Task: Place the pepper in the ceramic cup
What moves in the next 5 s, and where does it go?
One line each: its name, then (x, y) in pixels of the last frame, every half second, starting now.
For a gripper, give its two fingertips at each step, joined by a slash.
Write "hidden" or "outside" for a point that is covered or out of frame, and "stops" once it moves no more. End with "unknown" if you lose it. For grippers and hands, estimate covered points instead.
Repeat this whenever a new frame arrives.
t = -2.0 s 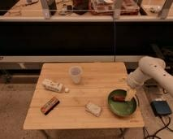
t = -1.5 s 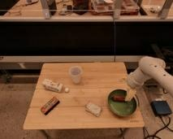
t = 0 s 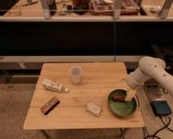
robot's right gripper: (125, 98)/(119, 81) (125, 99)/(119, 82) (128, 104)/(122, 89) (125, 101)/(123, 96) (125, 103)/(122, 94) (127, 106)/(121, 89) (125, 106)/(120, 89) (124, 106)/(119, 90) (123, 106)/(119, 90) (123, 106)/(118, 91) (122, 104)/(118, 93)

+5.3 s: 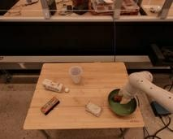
dark red pepper: (119, 99) (118, 99) (118, 99) (117, 95) (109, 83) (98, 70) (87, 63) (80, 61) (77, 61) (76, 65) (76, 72)
robot's right gripper: (121, 102)/(118, 94) (120, 102)/(118, 95) (120, 101)/(118, 94) (120, 99)/(118, 92) (113, 86)/(111, 79) (101, 72)/(98, 66) (90, 63)/(87, 57) (84, 64)/(80, 58) (81, 64)/(76, 58) (84, 67)/(75, 55) (83, 68)/(73, 56)

